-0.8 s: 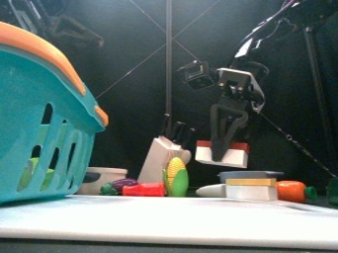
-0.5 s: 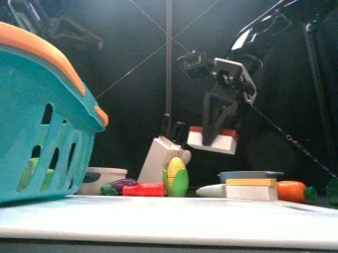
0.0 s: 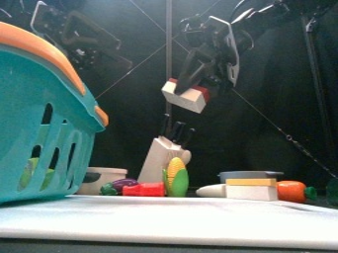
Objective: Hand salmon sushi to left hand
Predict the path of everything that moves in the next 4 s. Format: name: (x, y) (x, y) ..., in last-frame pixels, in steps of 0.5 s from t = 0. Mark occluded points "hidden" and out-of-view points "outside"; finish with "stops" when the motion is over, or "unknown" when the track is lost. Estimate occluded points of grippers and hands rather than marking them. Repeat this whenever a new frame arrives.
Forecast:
red and white salmon sushi block: (186, 96) (177, 78) (178, 82) (179, 86) (182, 86) (187, 84) (190, 83) (191, 83) (193, 84)
robot's left gripper: (109, 48) (128, 45) (146, 56) (150, 58) (150, 66) (148, 68) (157, 61) (159, 69) (161, 75)
robot's right gripper: (188, 84) (181, 69) (179, 66) (179, 70) (184, 78) (192, 73) (195, 73) stops

